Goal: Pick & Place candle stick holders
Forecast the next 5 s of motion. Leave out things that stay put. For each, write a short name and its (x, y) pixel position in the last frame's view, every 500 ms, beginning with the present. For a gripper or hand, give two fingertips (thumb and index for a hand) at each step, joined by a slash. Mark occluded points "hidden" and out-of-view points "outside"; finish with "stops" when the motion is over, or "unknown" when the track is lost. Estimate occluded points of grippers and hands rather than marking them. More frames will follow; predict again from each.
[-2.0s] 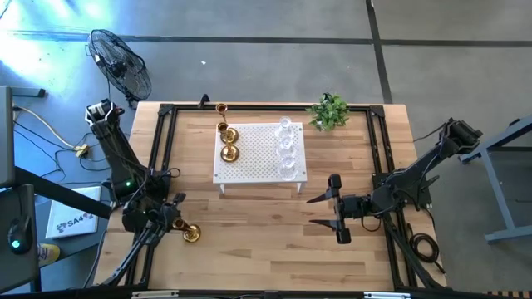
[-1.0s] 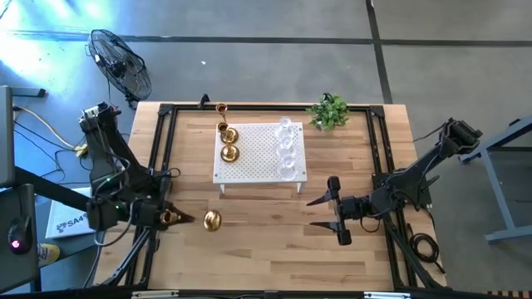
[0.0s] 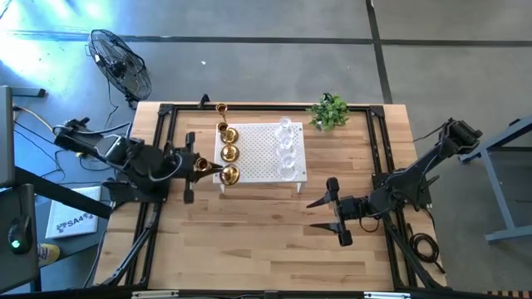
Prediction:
gold candlestick holder: (218, 171) (223, 166) (226, 168) (226, 166) (225, 165) (225, 163) stops
robot's left gripper: (223, 169)/(223, 169) (228, 161)/(228, 161) (235, 166)/(235, 167) (235, 165)/(235, 165) (234, 165)/(234, 165) (232, 164)/(232, 167) (230, 152)/(230, 155) (230, 158)/(230, 161) (229, 157)/(230, 163) stops

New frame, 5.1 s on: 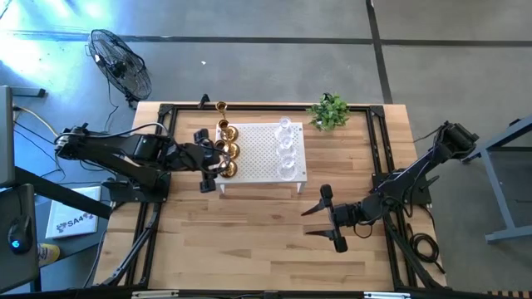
robot's left gripper: (228, 154)/(229, 167) (224, 153)/(225, 165) (197, 141)/(200, 153) (182, 149)/(181, 161) (179, 143)/(179, 145) (174, 131)/(174, 131) (142, 124)/(142, 124) (150, 138)/(150, 138) (164, 156)/(164, 156) (164, 179)/(164, 179) (172, 203)/(172, 203)
robot's right gripper: (305, 234)/(301, 217) (305, 234)/(301, 217) (304, 231)/(301, 215) (321, 207)/(322, 192) (368, 158)/(369, 156) (384, 137)/(384, 137) (382, 149)/(382, 149) (371, 164)/(371, 164) (361, 174)/(361, 174) (354, 182)/(354, 182) (354, 185)/(354, 185)

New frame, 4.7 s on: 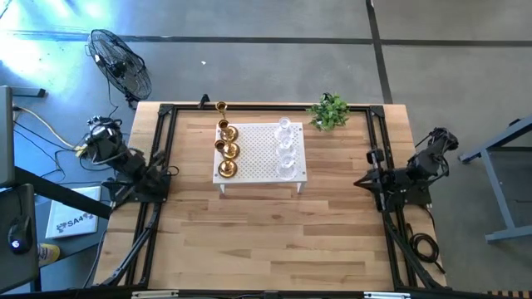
robot's left gripper: (168, 190)/(168, 190) (177, 208)/(177, 208) (185, 217)/(185, 217) (190, 218)/(190, 218) (199, 207)/(199, 207) (205, 193)/(205, 193) (207, 187)/(207, 187) (207, 183)/(207, 183) (206, 186)/(206, 186) (206, 186)/(206, 186) (208, 181)/(208, 181)
robot's right gripper: (354, 184)/(354, 184) (354, 186)/(354, 186) (352, 191)/(352, 191) (350, 189)/(350, 189) (347, 185)/(347, 185) (344, 177)/(344, 177) (342, 166)/(342, 166) (339, 162)/(339, 162) (337, 161)/(337, 161) (335, 161)/(335, 161) (332, 164)/(332, 164)

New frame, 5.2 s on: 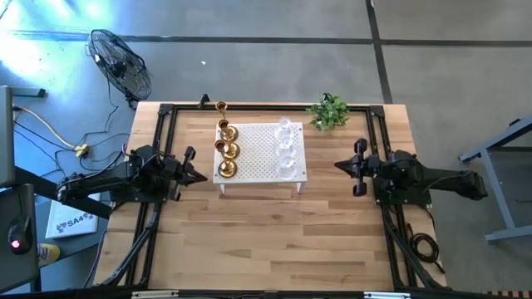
human hand: outside outside outside outside outside outside outside outside outside (0, 274)/(5, 263) (0, 246)/(12, 234)
robot's left gripper: (208, 181)/(208, 181) (208, 179)/(208, 179) (211, 171)/(211, 171) (211, 159)/(211, 159) (211, 159)/(211, 159) (211, 159)/(211, 159) (211, 175)/(211, 175) stops

